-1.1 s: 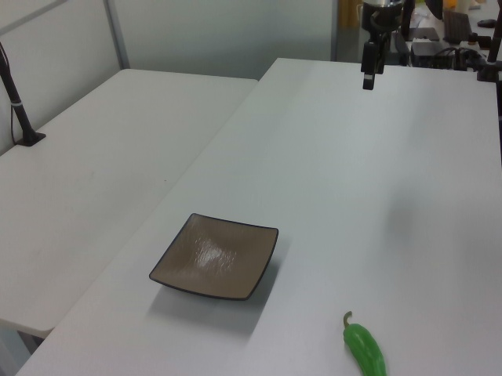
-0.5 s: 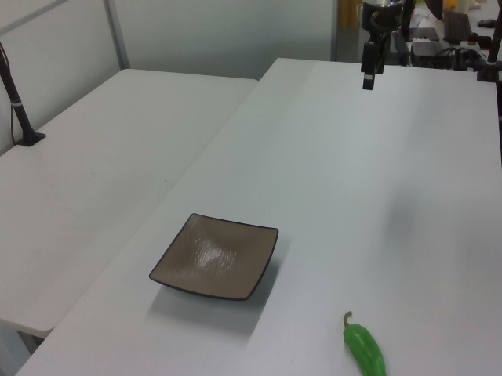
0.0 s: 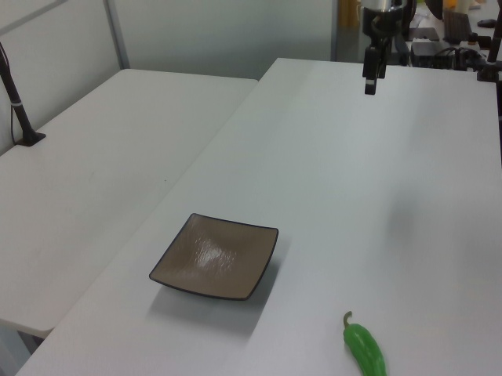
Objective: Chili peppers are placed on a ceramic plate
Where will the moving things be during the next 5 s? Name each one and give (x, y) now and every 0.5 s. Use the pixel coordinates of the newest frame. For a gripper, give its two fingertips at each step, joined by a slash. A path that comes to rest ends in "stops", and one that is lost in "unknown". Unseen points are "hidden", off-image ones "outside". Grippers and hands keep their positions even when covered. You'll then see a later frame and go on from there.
green chili pepper: (366, 351) (366, 351) (366, 351) (366, 351) (366, 351) (366, 351) (367, 351) (369, 352) (374, 355) (370, 352) (333, 322)
gripper: (381, 78)/(371, 94) (379, 103)/(365, 118) (391, 143)/(371, 162) (384, 193)/(354, 208) (378, 241)/(340, 253) (390, 290)/(353, 307) (387, 324)/(353, 345) (384, 333)/(351, 356) (374, 346)/(356, 359) (368, 345)/(353, 355) (332, 318)/(317, 326)

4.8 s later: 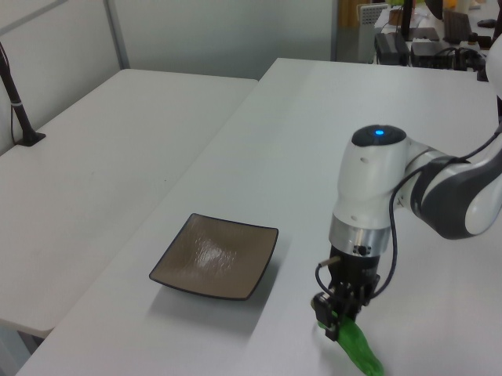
green chili pepper: (354, 343) (304, 291) (269, 268) (237, 254) (225, 268) stops
gripper: (348, 330)/(333, 339) (302, 282)/(286, 286) (271, 259)/(254, 261) (243, 243)/(224, 240) (254, 241)/(214, 235) (258, 233)/(219, 232) (303, 213)/(282, 235) (329, 158)/(319, 182) (349, 101)/(338, 121) (361, 69)/(349, 83) (375, 61)/(364, 72)

